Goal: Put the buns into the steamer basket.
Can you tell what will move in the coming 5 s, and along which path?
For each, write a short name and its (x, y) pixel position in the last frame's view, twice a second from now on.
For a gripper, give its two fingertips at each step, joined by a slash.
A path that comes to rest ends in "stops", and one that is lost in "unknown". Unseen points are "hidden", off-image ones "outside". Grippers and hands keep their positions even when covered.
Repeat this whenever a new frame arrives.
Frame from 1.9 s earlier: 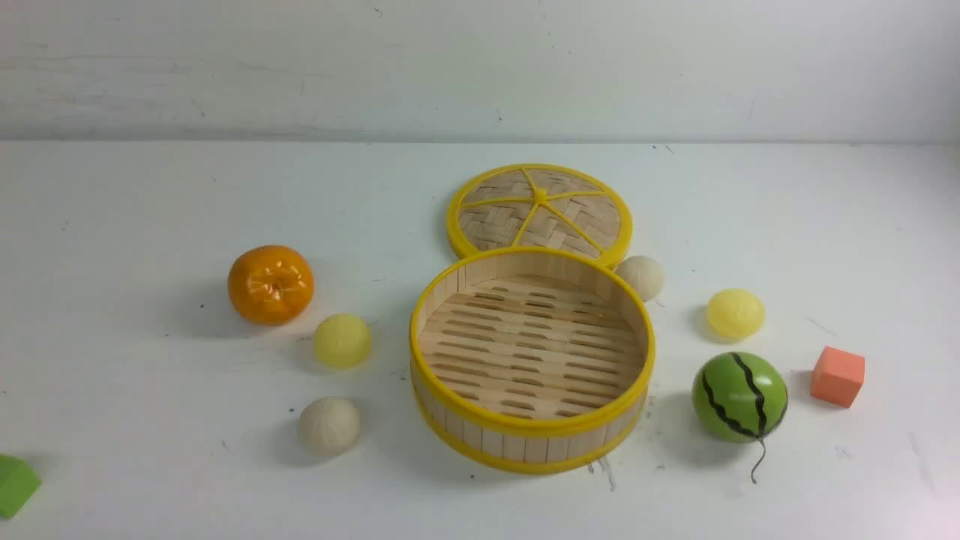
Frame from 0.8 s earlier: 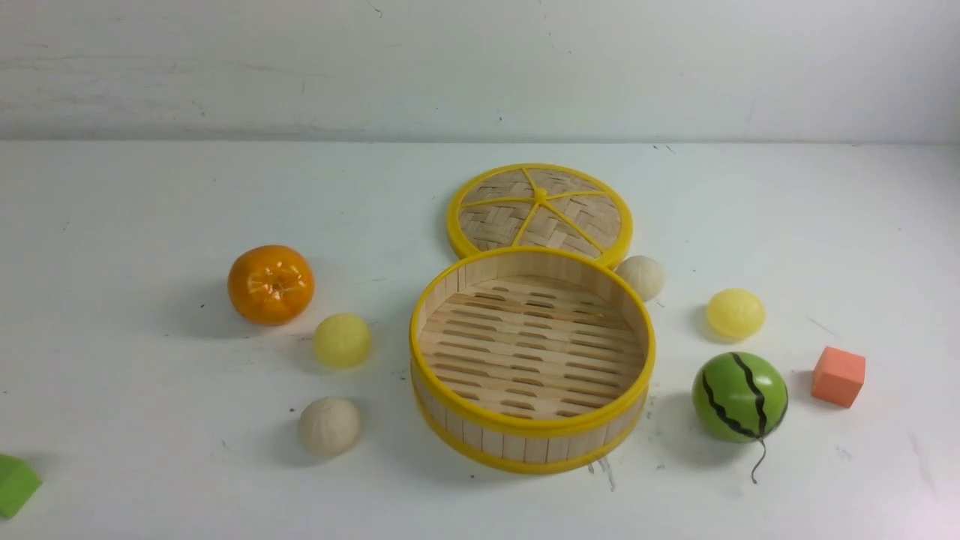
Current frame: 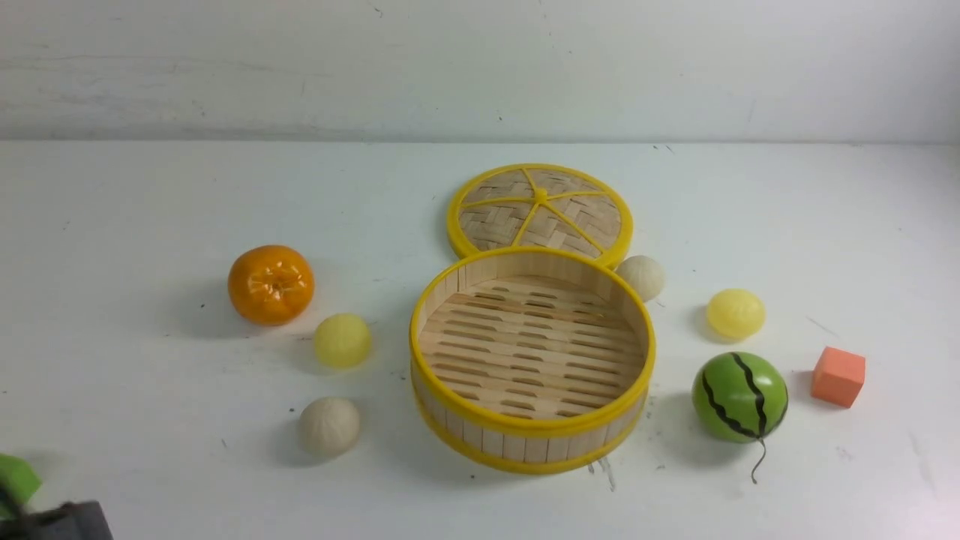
white bun: (330, 426) (330, 426) (330, 426) (330, 426) (331, 429) (399, 350) (461, 360) (471, 368) stops
yellow bun: (342, 341) (342, 341) (342, 341) (342, 341) (342, 341) (342, 341) (342, 341) (342, 341) (342, 341) (342, 341) (400, 270)
robot's left gripper: (70, 512)/(70, 512) (237, 500)/(237, 500) (327, 423)/(329, 423) (302, 401)/(332, 407) (316, 408)/(344, 413) (358, 362)/(359, 362) (471, 343)/(474, 344) (399, 274)/(439, 287) (322, 313)/(344, 318) (338, 325)/(359, 330) (364, 259)/(364, 259)

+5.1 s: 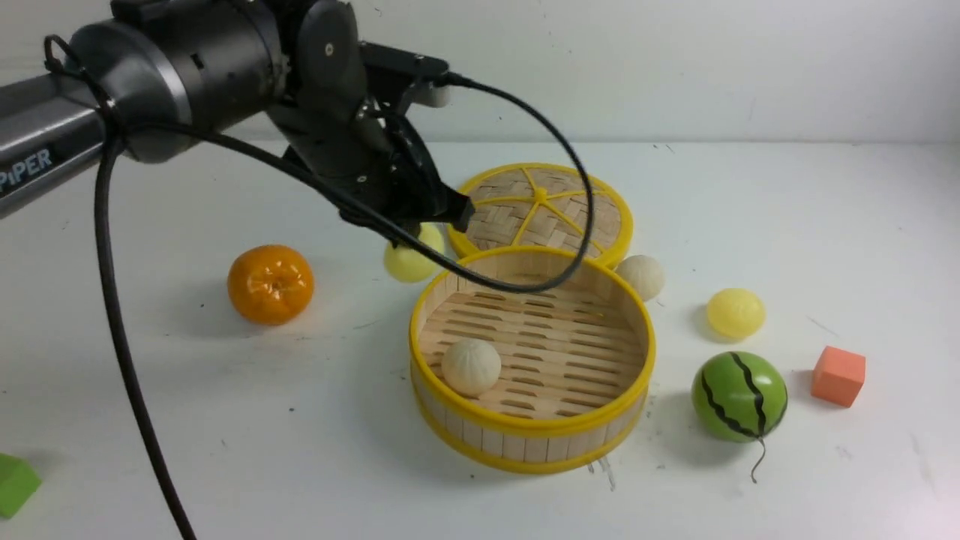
yellow bun: (414, 252) (471, 316) stops
yellow bun: (735, 314) (735, 314) (735, 314) (735, 314) (735, 314) (735, 314) (735, 314) (735, 314) (735, 314) (735, 315) (674, 296)
robot's left gripper: (408, 234)/(408, 234) (474, 294)/(483, 298) (421, 170)/(433, 172) (239, 342)/(239, 342) (198, 491)/(198, 491) (199, 516)/(200, 516) stops
robot's right gripper: outside outside outside outside outside outside (832, 311)/(863, 316) (756, 284)/(782, 288) (732, 279)/(757, 281) (724, 294)/(747, 295) (742, 252)/(743, 252)

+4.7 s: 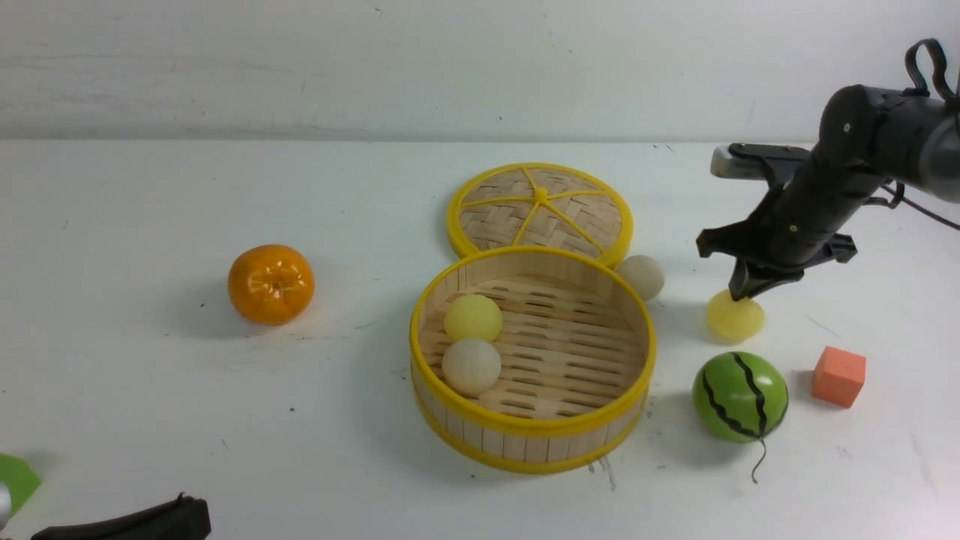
yellow bun: (735, 315) (621, 279) (570, 291) (540, 305) stops
white bun: (639, 279) (639, 279) (639, 279) (639, 279) (639, 279) (639, 279) (642, 274) (648, 265) (655, 255) (611, 310) (562, 370)
robot's right gripper: (734, 294)/(737, 294) (647, 235)/(649, 235) (537, 276)/(541, 276) (580, 226)/(629, 223) (646, 240)/(675, 241) (637, 244)/(664, 247) (625, 255)/(653, 257) (630, 266)/(651, 266) (657, 232)/(659, 231) (578, 336)/(582, 335) (553, 320)/(599, 314)

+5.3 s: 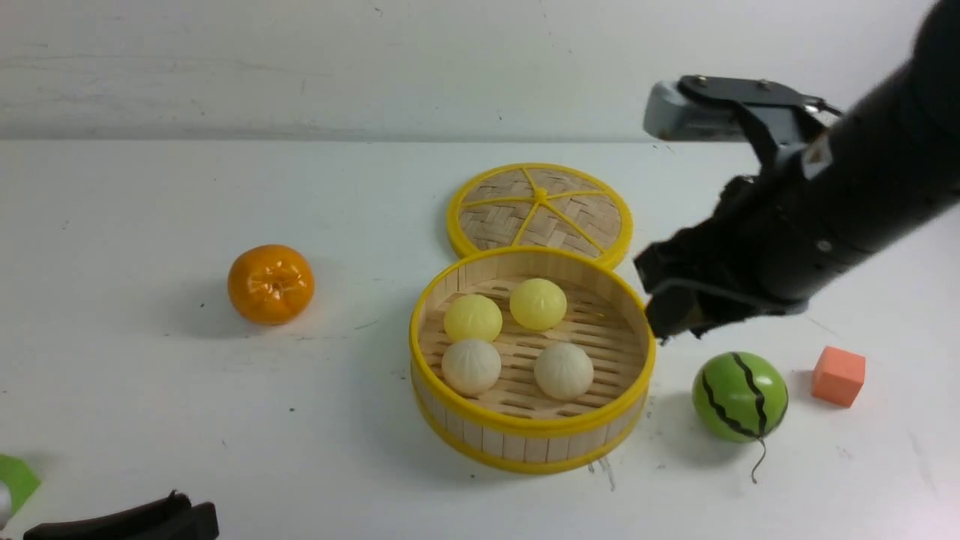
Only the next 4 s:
robot's left gripper: (188, 514)/(211, 523) (187, 514)/(212, 523) (187, 514)/(213, 524) (186, 514)/(213, 524) (186, 515)/(214, 526) (184, 513)/(215, 525) outside outside outside
robot's right gripper: (645, 317)/(678, 312) (820, 488)/(820, 488) outside outside outside stops

